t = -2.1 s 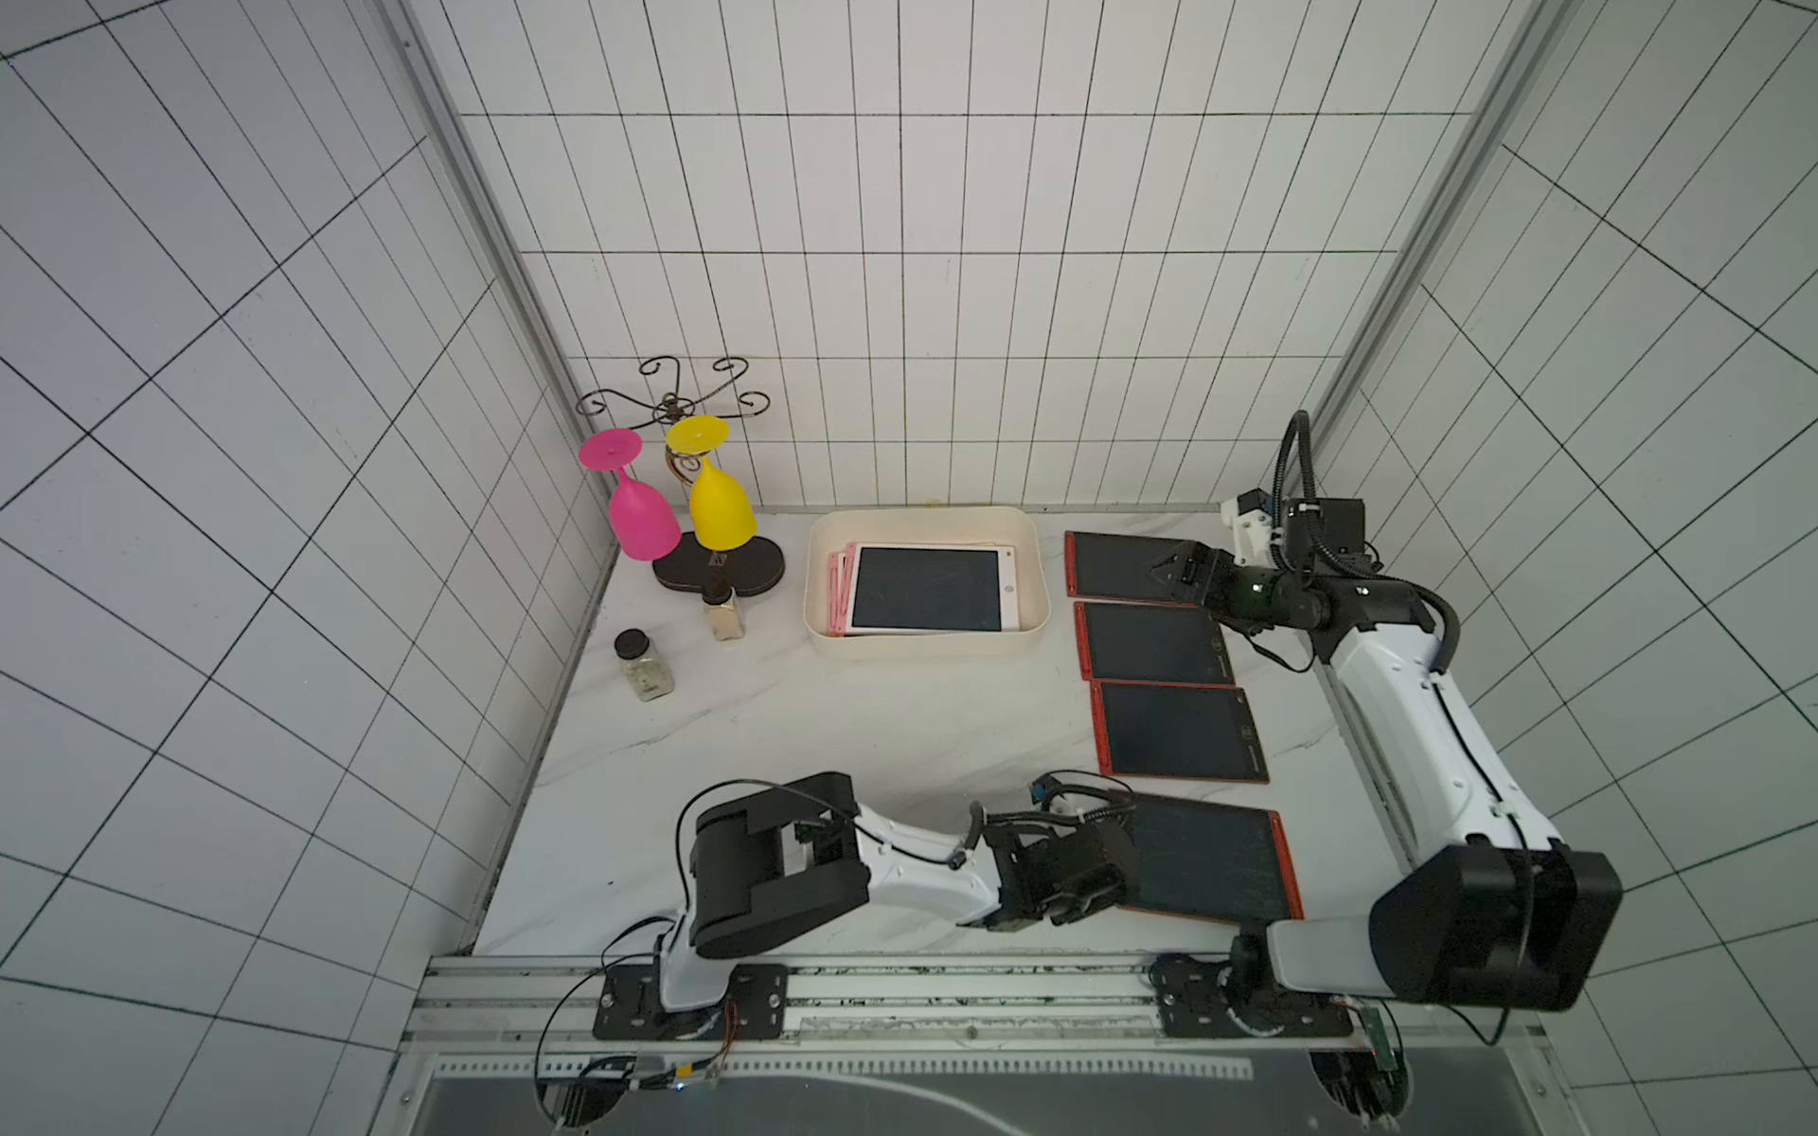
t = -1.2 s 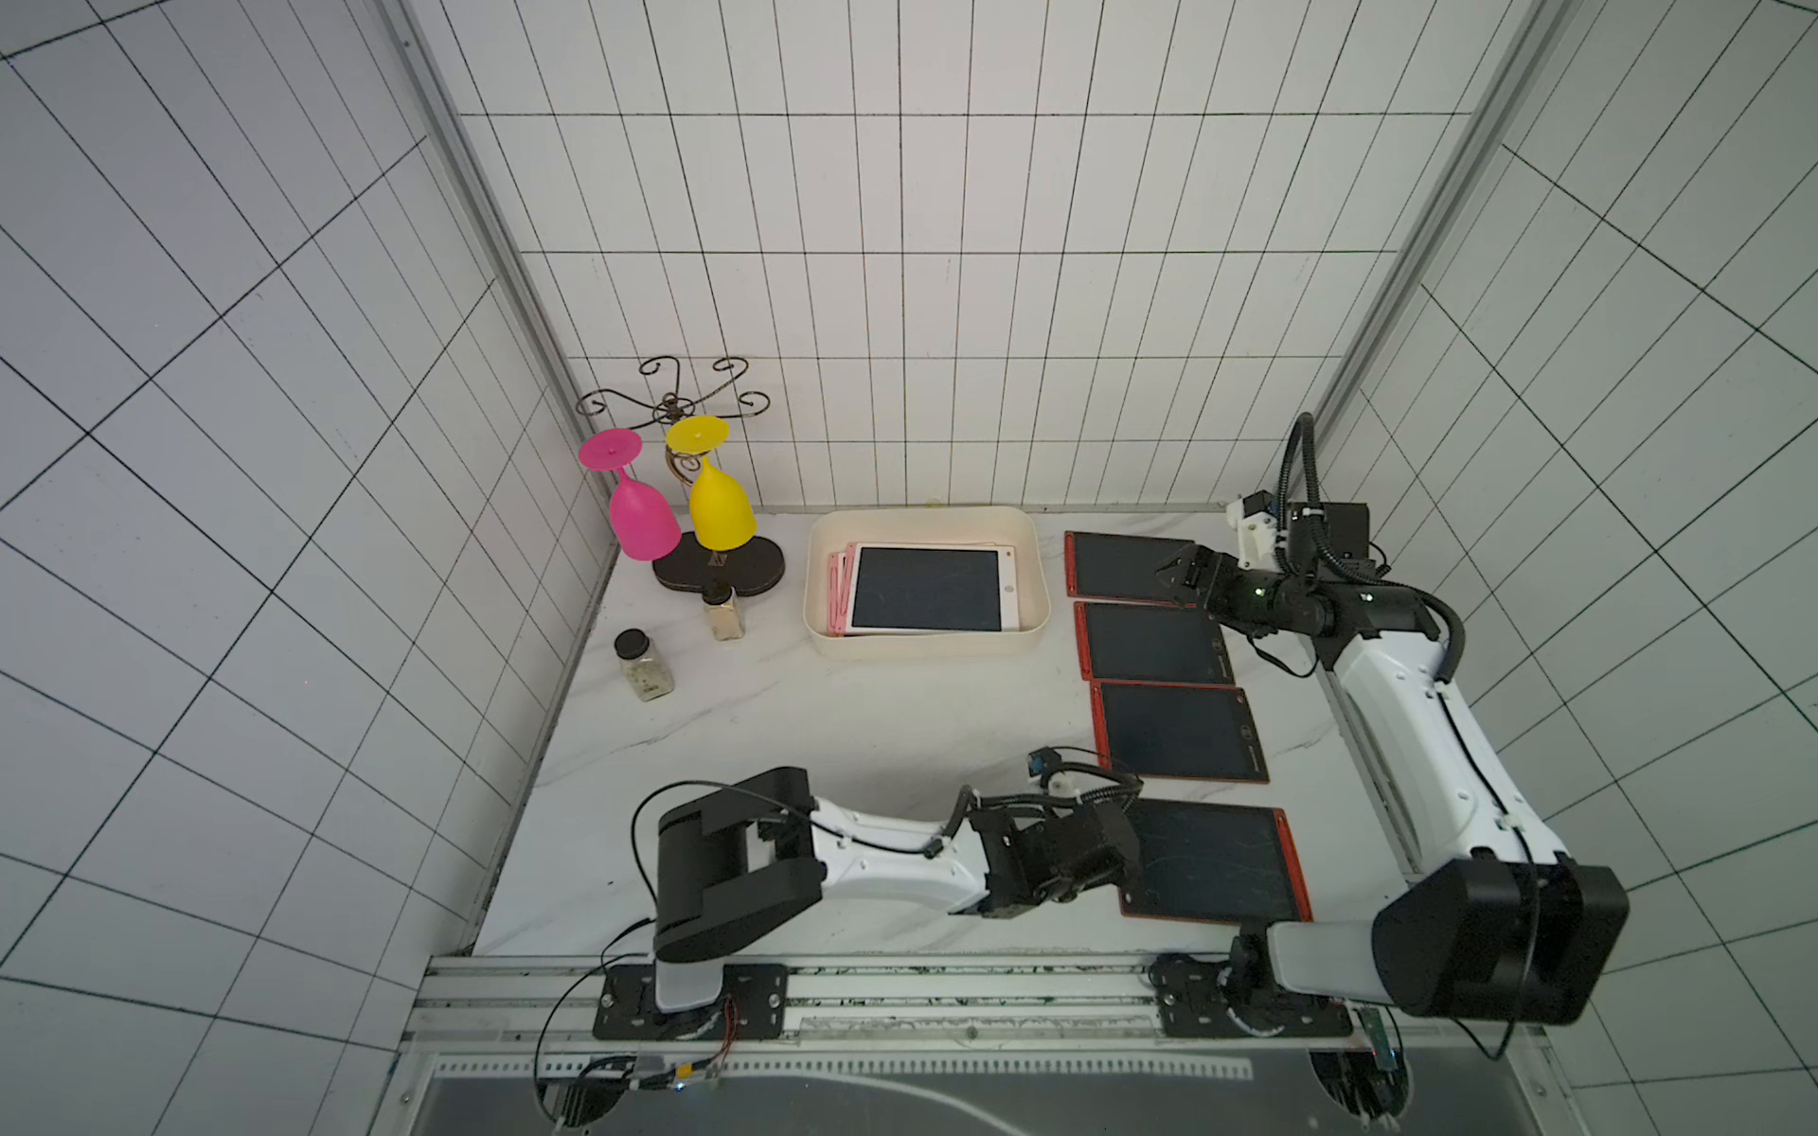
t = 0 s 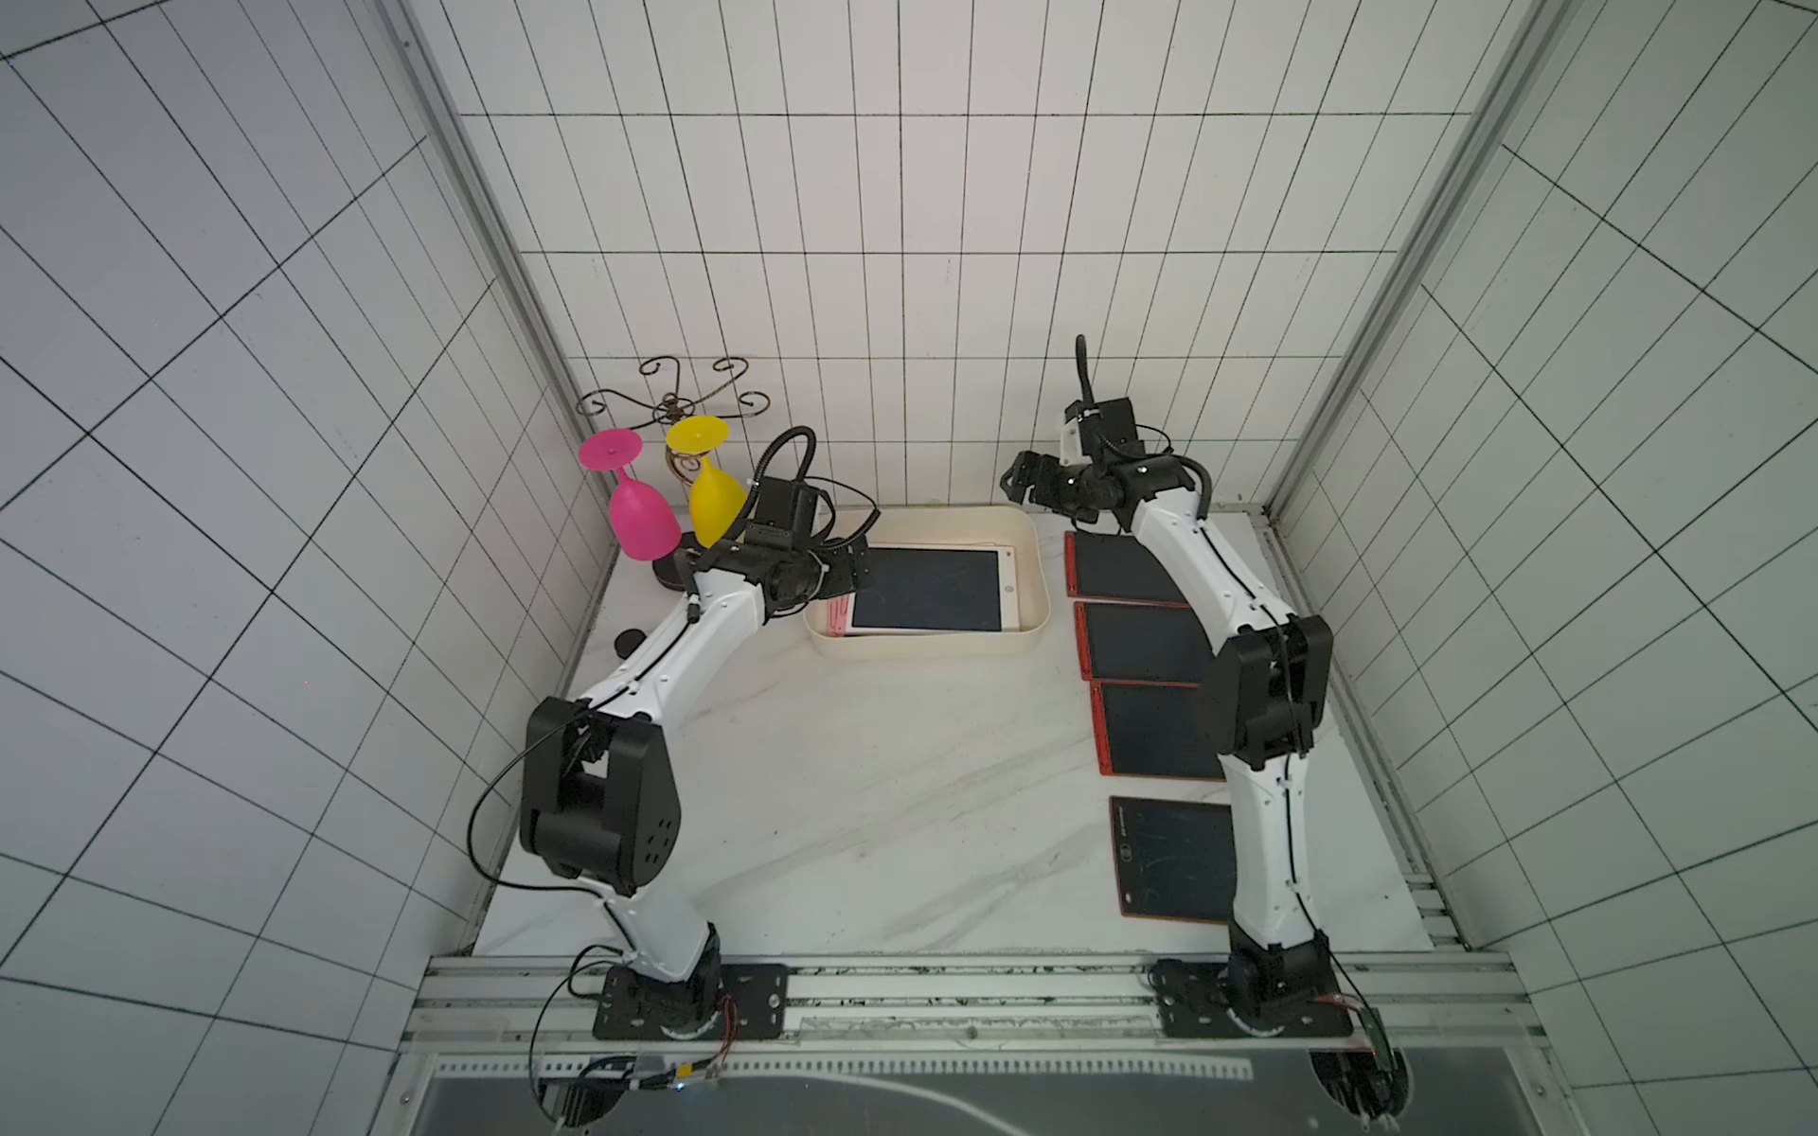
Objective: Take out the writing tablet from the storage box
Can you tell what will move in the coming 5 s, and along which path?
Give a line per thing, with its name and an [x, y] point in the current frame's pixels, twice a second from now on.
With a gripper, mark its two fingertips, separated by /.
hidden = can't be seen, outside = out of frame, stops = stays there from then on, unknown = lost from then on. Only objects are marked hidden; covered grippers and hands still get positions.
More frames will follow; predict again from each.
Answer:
robot's left gripper: [811, 582]/[873, 565] [825, 581]/[882, 566] [795, 580]/[855, 569] [782, 600]/[821, 594] [801, 607]/[814, 605] stops
robot's right gripper: [1002, 481]/[1052, 497] [967, 495]/[1014, 510] [952, 538]/[1002, 551] [964, 568]/[1017, 580] [967, 569]/[1022, 581] [964, 582]/[1019, 591] [952, 585]/[1003, 592] [948, 575]/[998, 582] [975, 584]/[1027, 591] [963, 586]/[1009, 593] [957, 551]/[1003, 558]

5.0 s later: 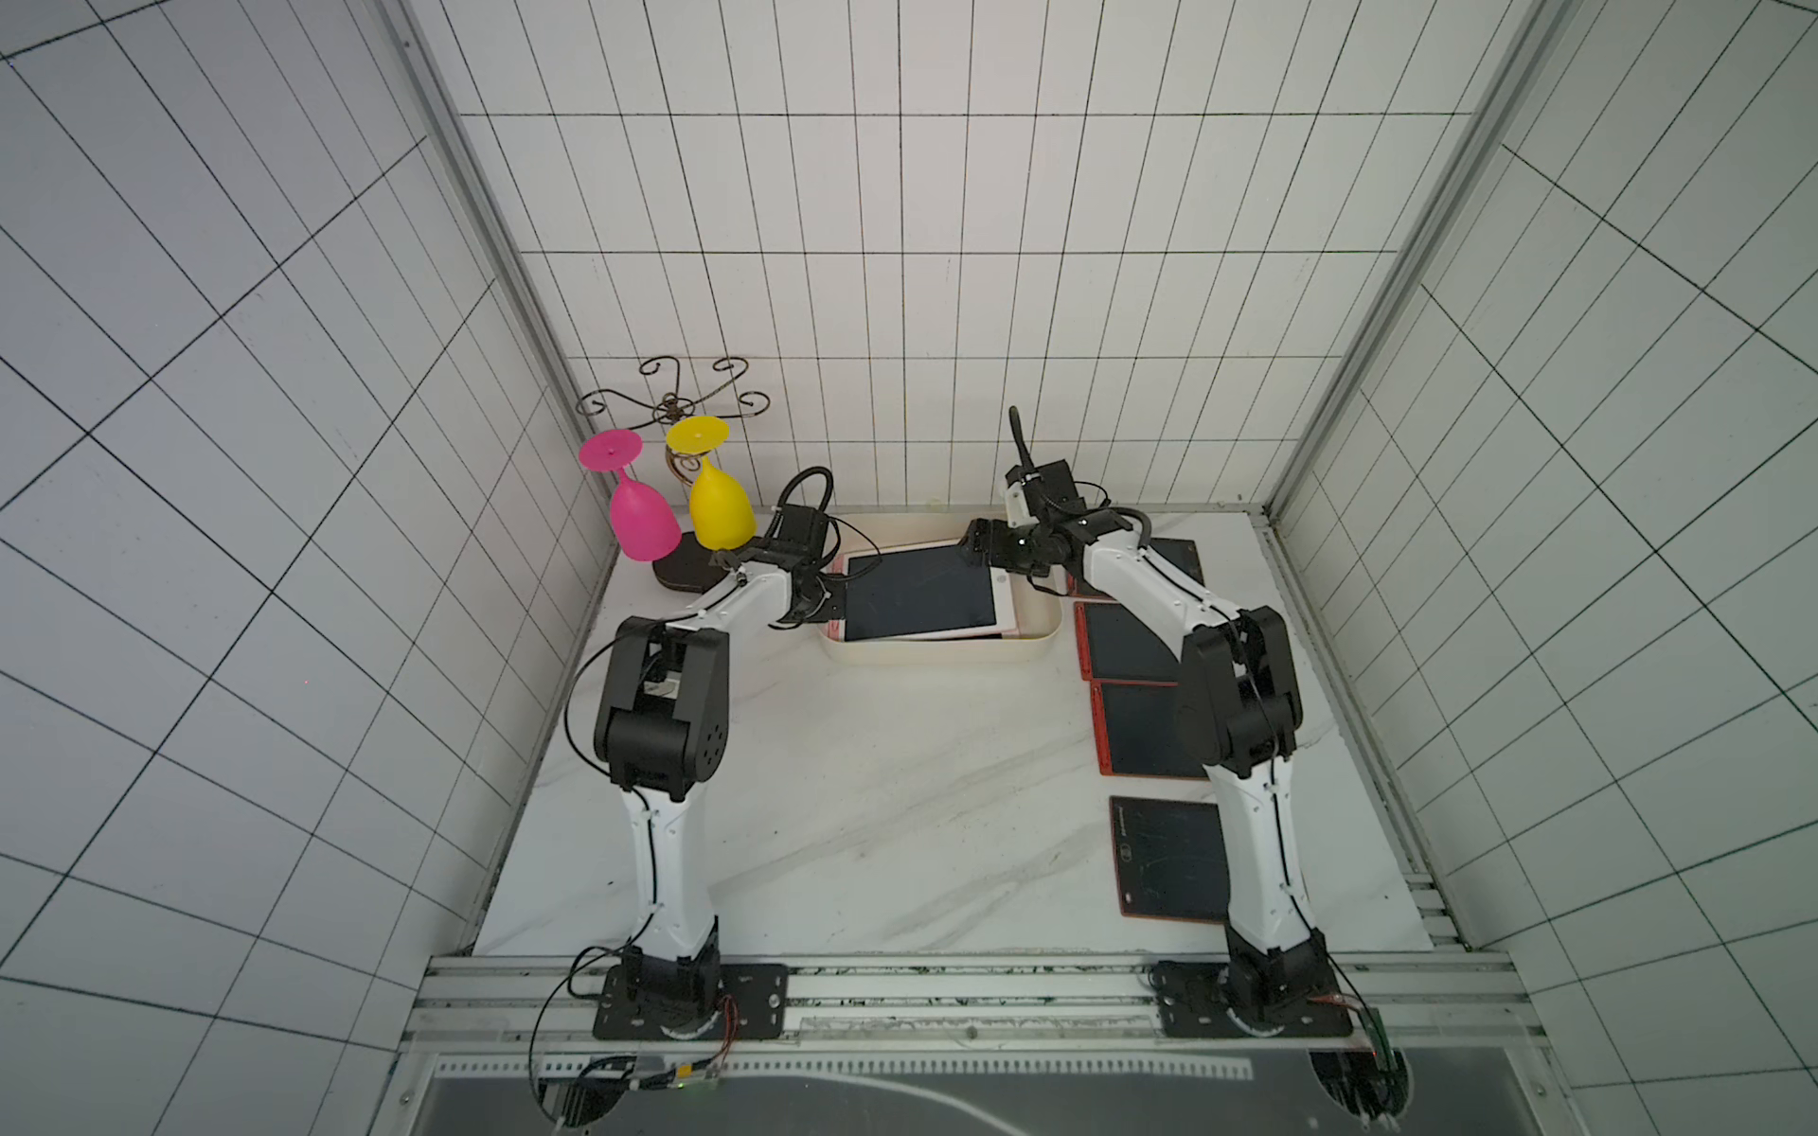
robot's right gripper: [957, 551]/[1003, 558] [962, 568]/[1010, 574] [969, 593]/[1017, 598] [958, 599]/[1007, 601] [956, 582]/[1005, 586] [962, 569]/[998, 577] [955, 534]/[983, 546] [938, 551]/[958, 566] [956, 546]/[973, 554] [970, 548]/[972, 549] [988, 545]/[990, 546]

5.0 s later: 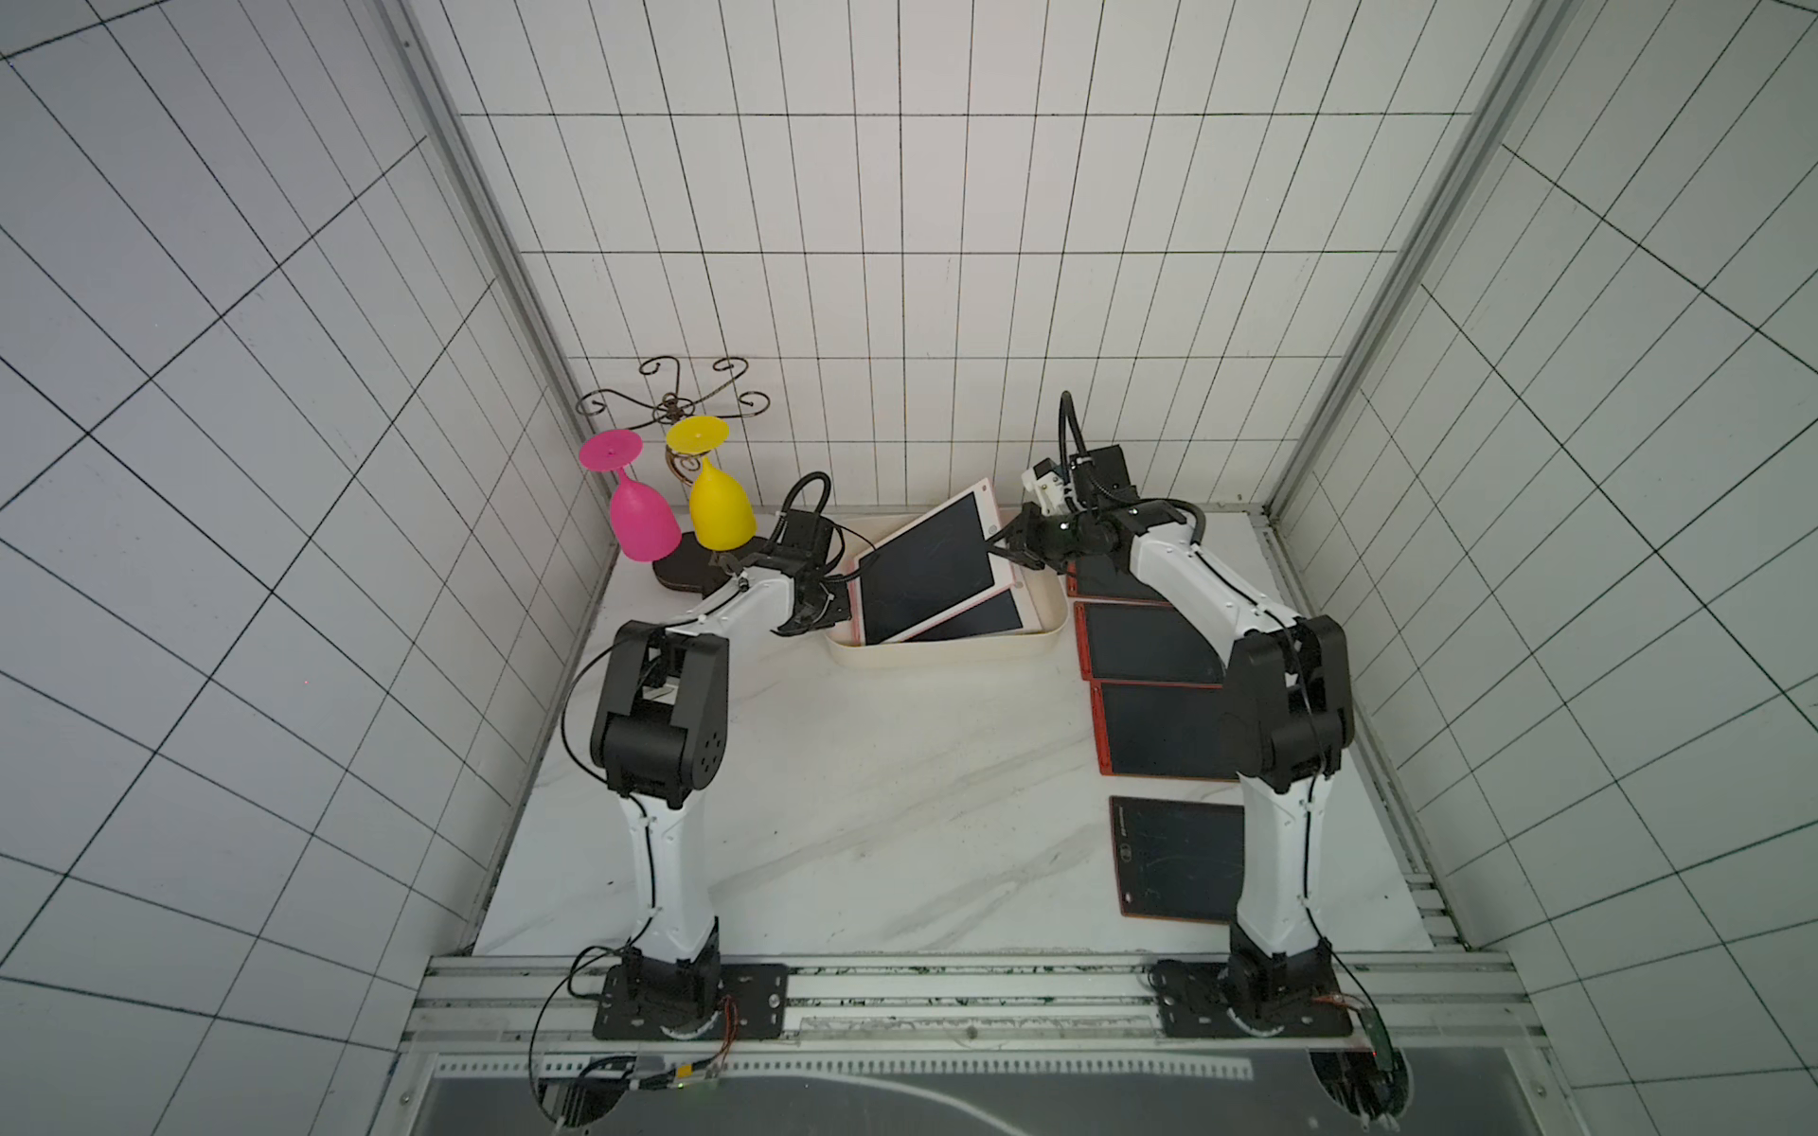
white and pink writing tablet: [929, 562] [948, 547] [954, 537] [902, 598] [820, 687] [757, 769] [709, 791] [687, 792] [673, 790] stops
robot's left gripper: [827, 614]/[828, 613] [822, 595]/[834, 594] [788, 541]/[841, 534] [755, 531]/[824, 518] [763, 561]/[830, 548] [769, 580]/[834, 567] [778, 578]/[842, 565] [773, 576]/[838, 565] [754, 565]/[823, 554] stops
robot's right gripper: [988, 545]/[990, 546] [1016, 529]/[1018, 530] [1028, 524]/[1029, 526] [989, 594]/[990, 596] [901, 687]/[902, 689] [835, 753]/[837, 755] [788, 776]/[790, 778] [767, 781]/[769, 783] [750, 780]/[752, 782] [739, 776]/[740, 778] [734, 771]/[748, 789]

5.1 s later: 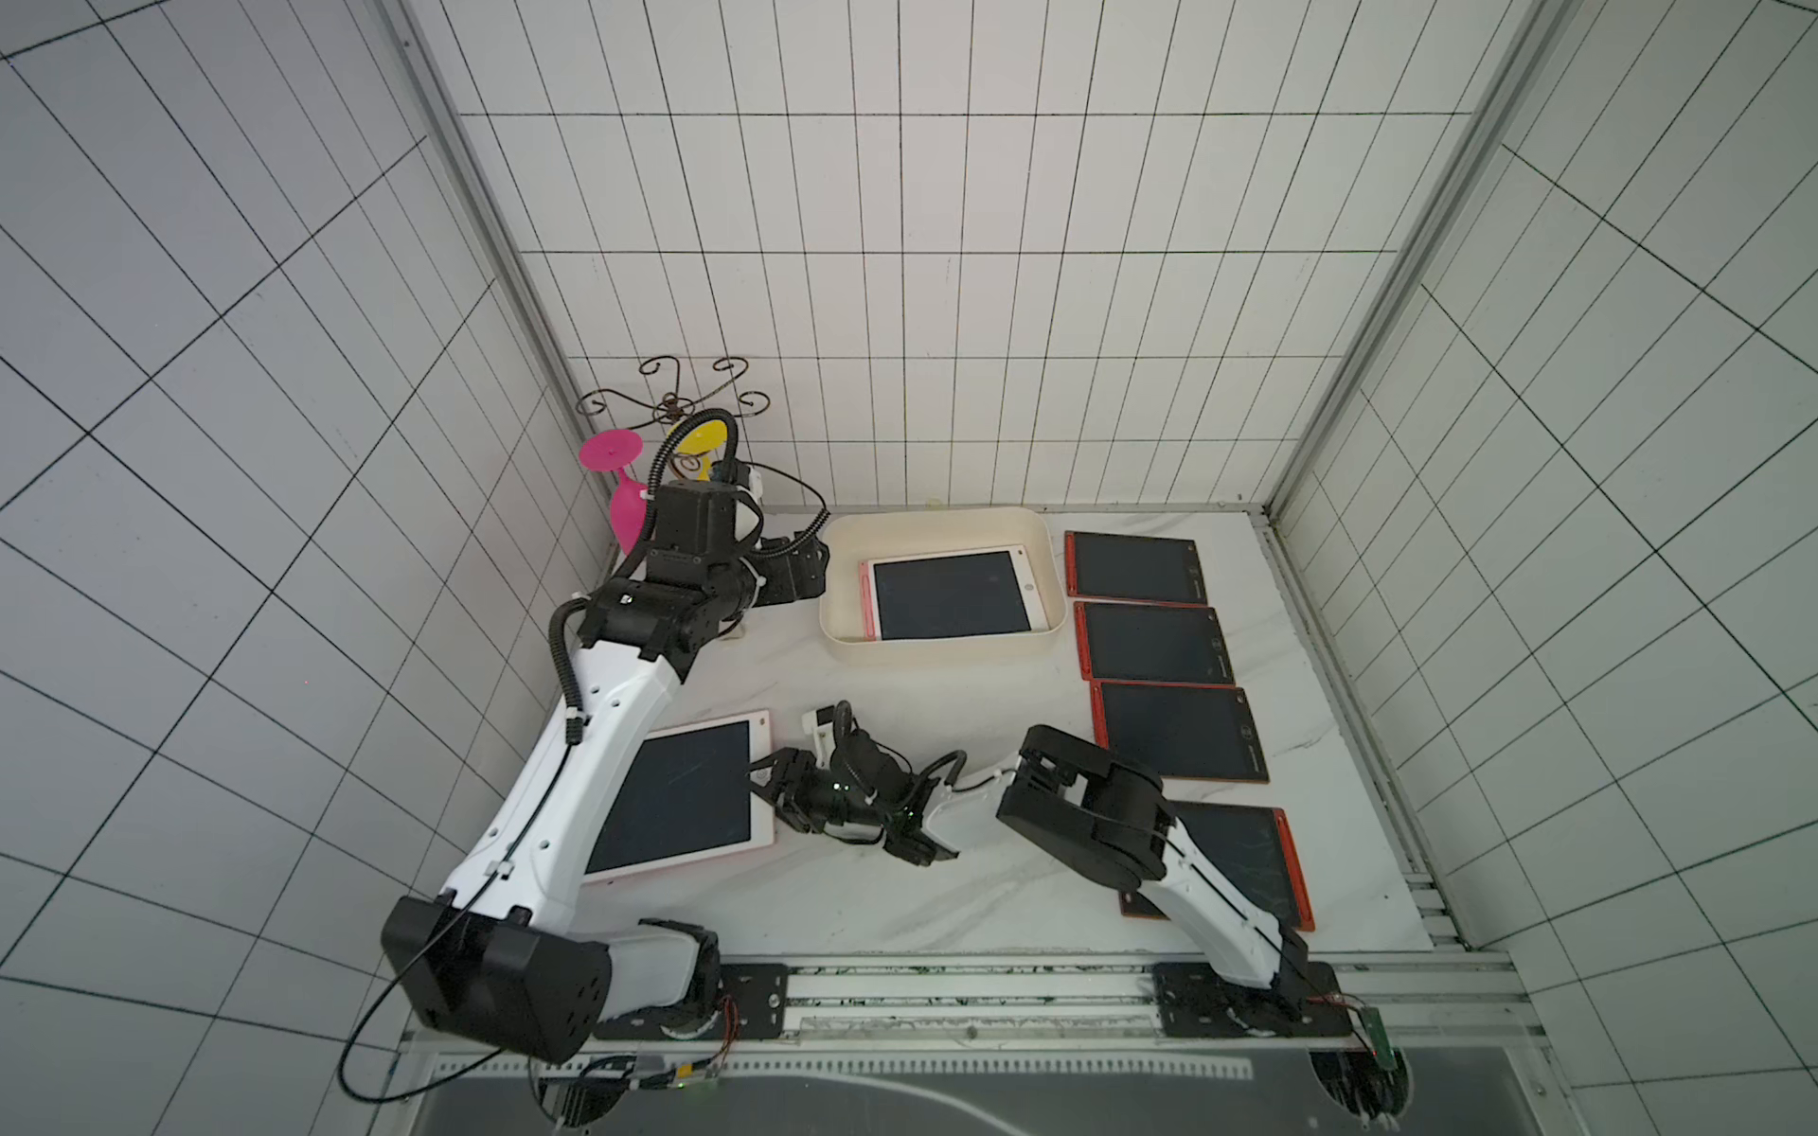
robot's left gripper: [757, 564]/[825, 554] [758, 565]/[827, 554] [759, 566]/[827, 555] [757, 565]/[825, 554] [748, 552]/[820, 539] [816, 569]/[881, 555] [848, 580]/[907, 570] [849, 599]/[905, 593] [858, 606]/[909, 601] [868, 605]/[912, 598] [877, 593]/[915, 582]
robot's right gripper: [736, 773]/[753, 794] [732, 771]/[758, 793] [732, 784]/[764, 805] [736, 771]/[788, 790] [842, 667]/[895, 685] [1044, 559]/[1099, 573] [1061, 558]/[1107, 565] [1055, 558]/[1088, 562] [1043, 571]/[1059, 571] stops

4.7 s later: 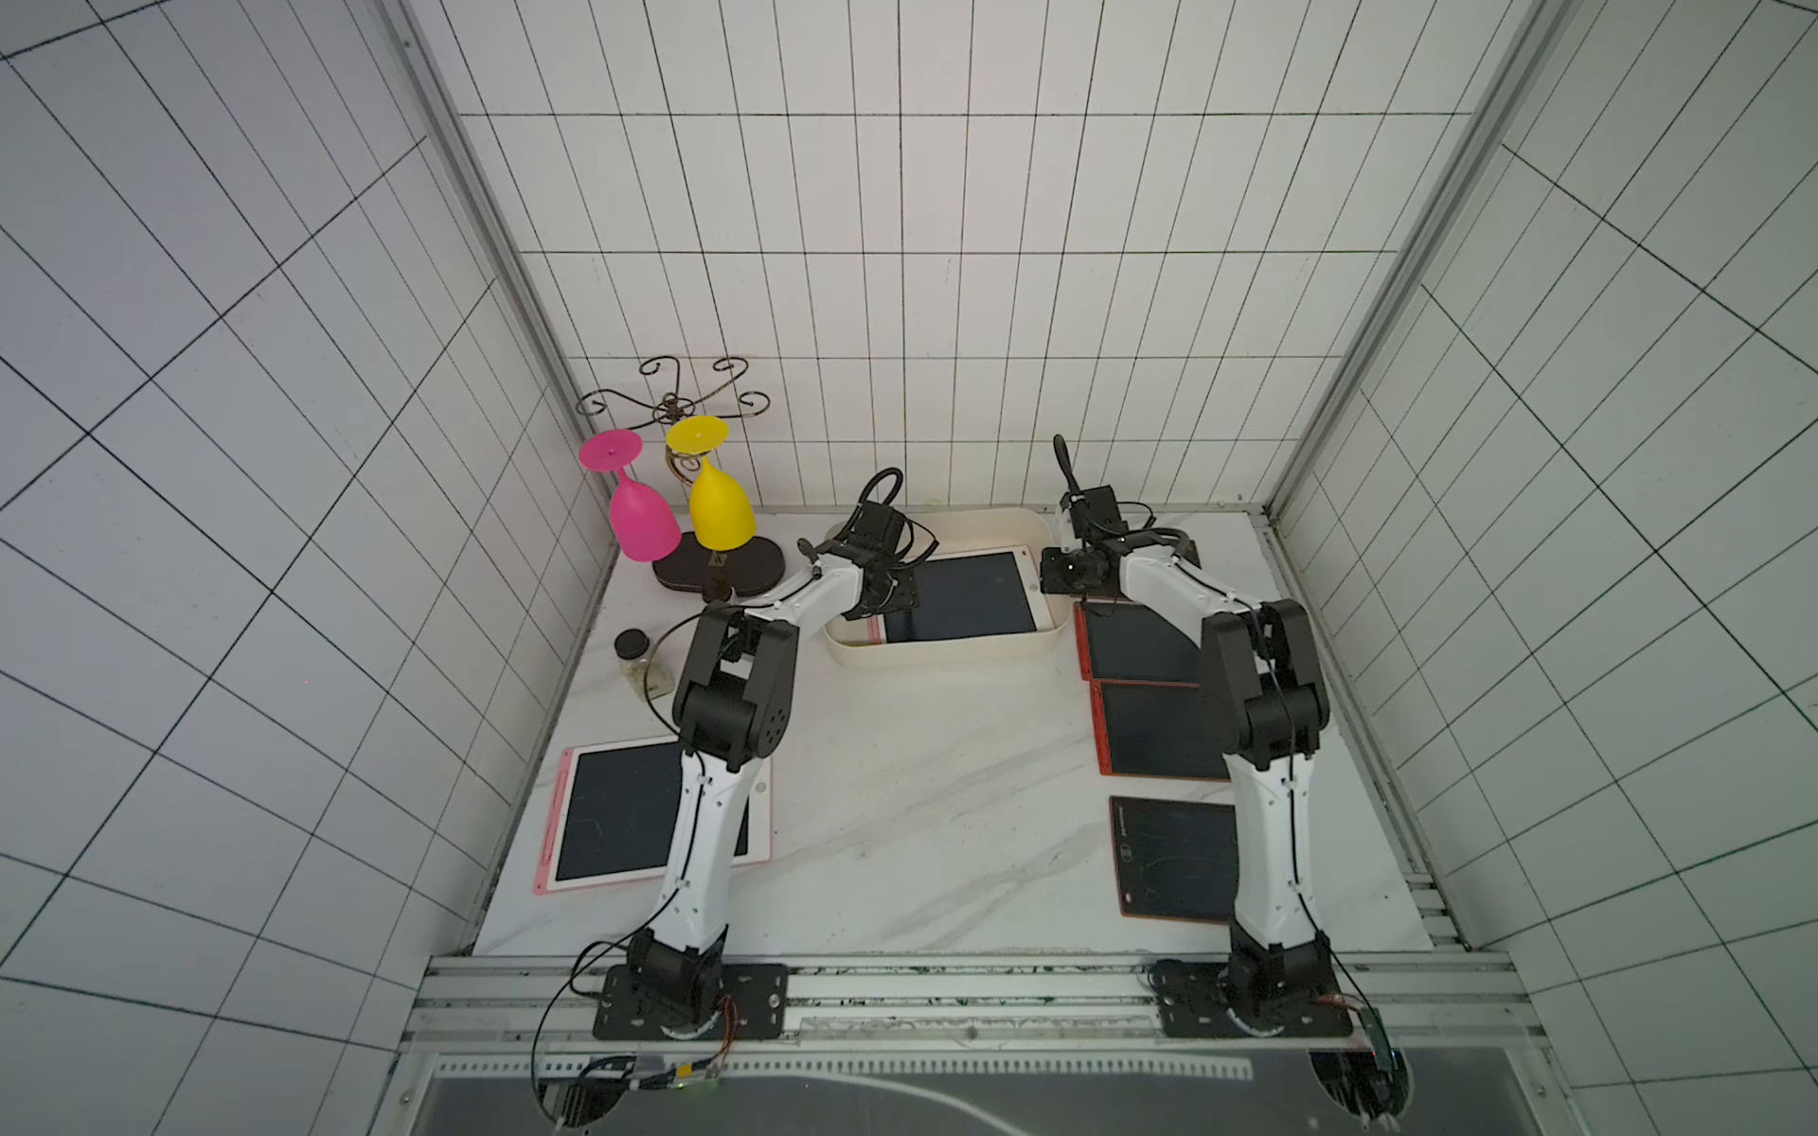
white and pink writing tablet: [957, 596] [966, 582] [974, 570] [979, 563] [975, 559] [968, 553] [957, 546] [930, 532] [906, 528] [886, 559] [903, 619]
robot's left gripper: [871, 604]/[912, 596] [882, 572]/[920, 559] [895, 549]/[908, 545] [904, 534]/[909, 533] [928, 537]/[943, 530] [938, 538]/[944, 535] [932, 530]/[934, 529] [900, 511]/[902, 510] [853, 506]/[855, 505] [834, 552]/[836, 550] [841, 606]/[843, 604]

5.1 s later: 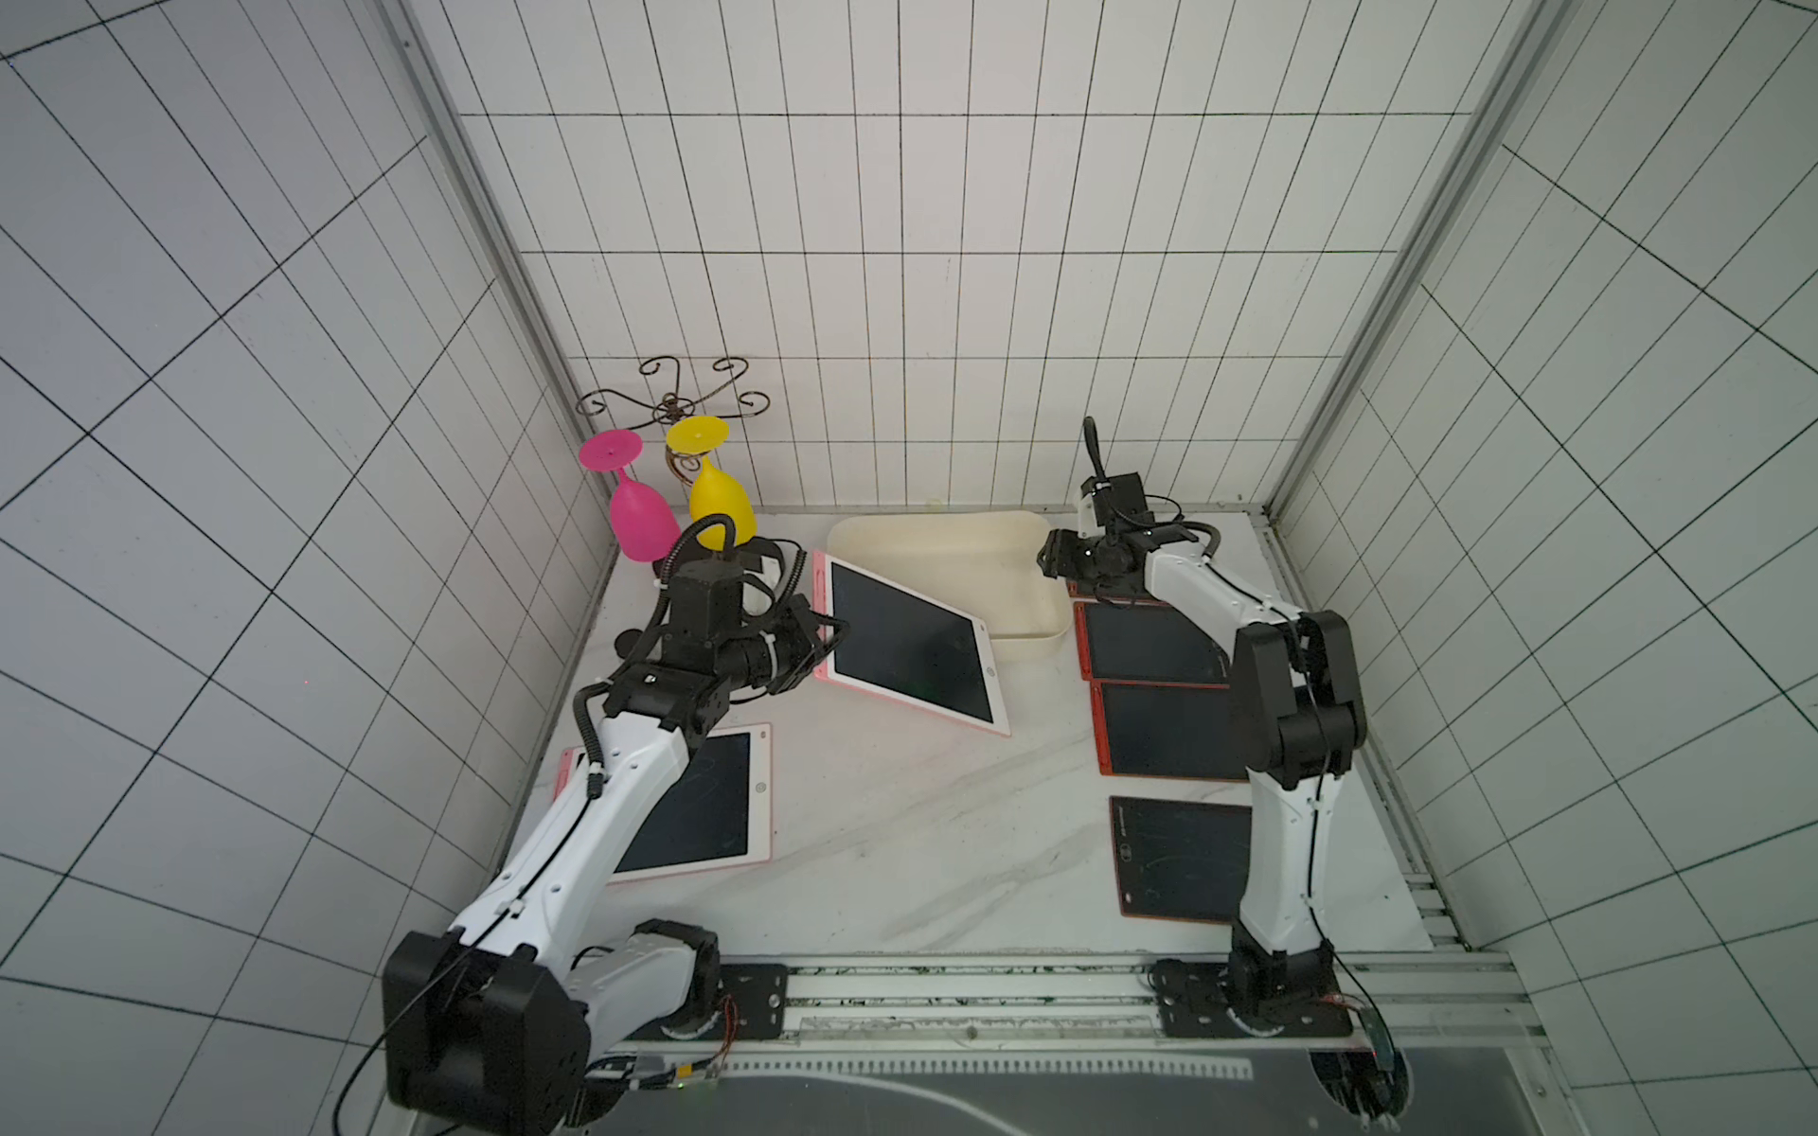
white and pink writing tablet: [909, 642] [917, 699] [932, 737] [939, 747] [950, 755] [966, 766] stops
robot's left gripper: [846, 627]/[848, 626] [854, 681]/[855, 680] [869, 725]/[870, 723] [873, 739]/[875, 738] [859, 763]/[873, 753] [856, 774]/[872, 764] [814, 726]/[851, 706] [776, 656]/[817, 638] [743, 603]/[798, 590] [702, 592]/[774, 584] [697, 626]/[767, 619]
robot's right gripper: [1038, 558]/[1072, 565] [1057, 514]/[1100, 522] [1061, 571]/[1103, 579] [1062, 580]/[1104, 588] [1064, 585]/[1105, 593] [1062, 585]/[1103, 593] [1061, 604]/[1106, 614] [1062, 599]/[1123, 610] [1098, 594]/[1166, 603] [1159, 591]/[1235, 601] [1184, 607]/[1261, 617]

